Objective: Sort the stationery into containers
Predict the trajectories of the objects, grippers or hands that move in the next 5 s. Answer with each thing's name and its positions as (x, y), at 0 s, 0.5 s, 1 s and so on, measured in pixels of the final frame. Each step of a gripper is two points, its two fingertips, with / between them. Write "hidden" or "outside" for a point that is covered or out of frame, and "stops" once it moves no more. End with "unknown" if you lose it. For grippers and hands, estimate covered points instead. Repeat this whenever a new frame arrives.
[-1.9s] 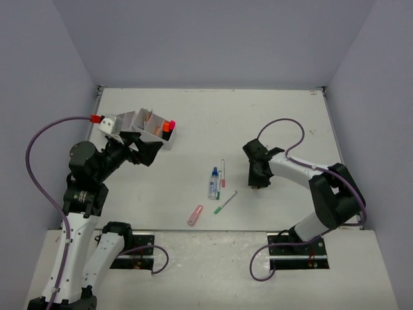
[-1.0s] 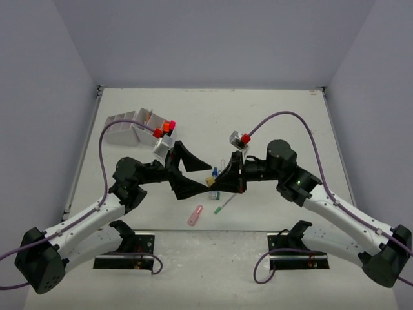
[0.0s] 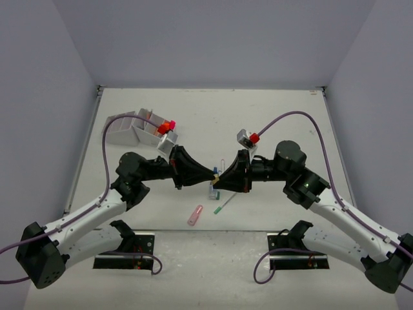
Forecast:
robot's left gripper: (215, 175)/(215, 175) (202, 127)/(202, 127) (109, 112)/(109, 112) (105, 115)/(105, 115) (109, 120)/(109, 120) (102, 118)/(109, 117) (74, 105)/(95, 91) (101, 131)/(123, 123) (113, 157)/(135, 150) (116, 157)/(138, 151) (116, 157)/(138, 151)
robot's right gripper: (213, 184)/(213, 183) (232, 166)/(247, 156) (240, 165)/(259, 160) (239, 170)/(257, 164) (237, 171)/(254, 165) (236, 171)/(252, 165) (236, 170)/(253, 164) (232, 175)/(252, 173) (211, 183)/(221, 182) (209, 184)/(216, 184) (209, 184)/(215, 183)

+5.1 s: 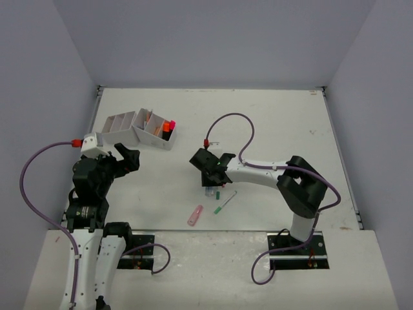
clear bottle with blue cap: (210, 181) (207, 178) (203, 174) (200, 171) (198, 174) (193, 175) (154, 143) (115, 112) (109, 107) (111, 110) (113, 113)
robot's left gripper: (116, 157)/(138, 151) (116, 157)/(138, 151) (117, 157)/(138, 151) (140, 153)/(158, 154) (183, 161)/(187, 174) (203, 166)/(204, 168) (168, 109)/(173, 109) (96, 93)/(100, 91) (98, 96)/(101, 94) (101, 99)/(104, 97) (103, 102)/(107, 100)
robot's right gripper: (207, 183)/(213, 182) (203, 183)/(212, 182) (204, 184)/(211, 183) (199, 180)/(205, 177) (196, 183)/(199, 178) (196, 187)/(199, 180) (219, 169)/(237, 156) (227, 171)/(246, 161) (226, 172)/(245, 161) (227, 170)/(247, 160) (228, 168)/(249, 159)

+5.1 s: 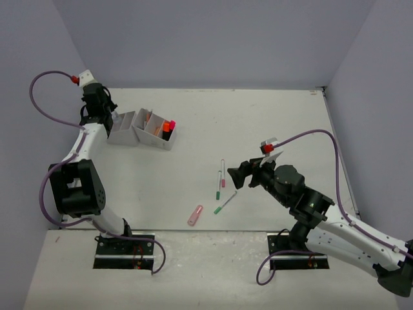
clear bottle with blue cap: (113, 113) (113, 113) (114, 113) (115, 113) (116, 113) (116, 113) (116, 113) (114, 112) (106, 109) (114, 139) (117, 147)
robot's left gripper: (103, 103)/(107, 101) (104, 102)/(108, 100) (106, 102)/(109, 100) (108, 102)/(112, 100) (108, 102)/(112, 100) (108, 102)/(112, 100) (108, 102)/(112, 100) (107, 104)/(111, 102) (96, 101)/(99, 98) (105, 130)/(109, 128) (108, 136)/(112, 134)

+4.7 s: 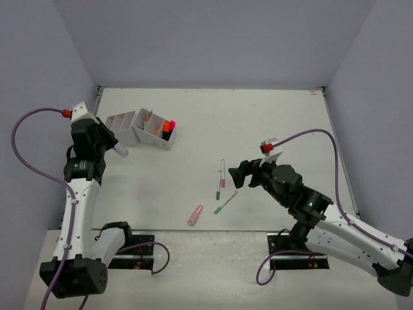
clear bottle with blue cap: (116, 146) (117, 147) (118, 147) (118, 135) (118, 117) (119, 116) (120, 116) (120, 117) (120, 119) (118, 117) (113, 109)
robot's left gripper: (107, 135)/(111, 133) (109, 137)/(113, 135) (110, 136)/(114, 134) (112, 128)/(116, 126) (105, 102)/(109, 99) (107, 99)/(111, 97) (111, 100)/(114, 98) (112, 106)/(115, 103) (110, 112)/(113, 110) (113, 110)/(116, 108) (101, 95)/(105, 93)
robot's right gripper: (229, 169)/(250, 161) (229, 168)/(251, 161) (229, 168)/(251, 161) (229, 168)/(251, 161) (231, 167)/(252, 160) (229, 168)/(250, 161) (227, 170)/(247, 163) (221, 174)/(241, 167) (219, 172)/(240, 165) (214, 170)/(235, 163) (214, 169)/(235, 162)

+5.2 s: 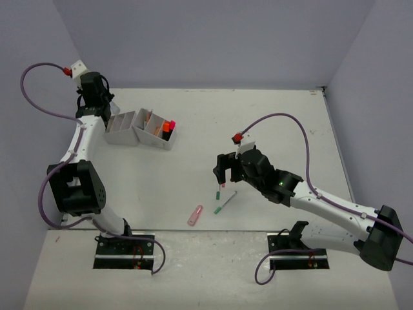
clear bottle with blue cap: (112, 105) (116, 115) (121, 123) hidden (121, 123) hidden hidden (121, 123) stops
robot's left gripper: (99, 95)/(103, 92) (103, 105)/(108, 101) (104, 110)/(118, 101) (143, 98)/(166, 91) (158, 129)/(182, 128) (127, 131)/(154, 128) (128, 138)/(155, 137) (129, 149)/(155, 148) (132, 149)/(158, 149) stops
robot's right gripper: (214, 170)/(235, 162) (214, 170)/(235, 163) (215, 170)/(236, 163) (214, 171)/(236, 163) (205, 180)/(225, 171) (196, 213)/(210, 197) (191, 210)/(210, 199) (193, 207)/(212, 204) (191, 208)/(205, 207) (192, 214)/(202, 214) (193, 211)/(197, 211)

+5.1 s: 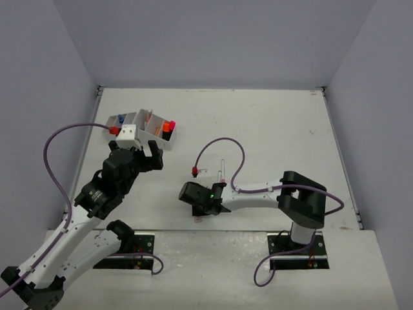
pink correction tape: (198, 212) (199, 179) (205, 174) (212, 169) (185, 124) hidden hidden hidden (157, 125) (157, 128) (157, 132)
robot's left gripper: (137, 150)/(161, 150) (173, 148)/(191, 151) (202, 156)/(210, 160) (211, 161)/(211, 162) (186, 121)/(187, 121) (152, 112)/(154, 112) (153, 108)/(155, 108) (153, 108)/(155, 108) (158, 116)/(160, 116) (156, 123)/(158, 123) (156, 127)/(158, 127)
robot's right gripper: (195, 210)/(199, 210) (197, 179)/(201, 177) (208, 168)/(212, 166) (210, 168)/(213, 166) (214, 170)/(238, 161) (227, 175)/(250, 167) (230, 175)/(254, 167) stops

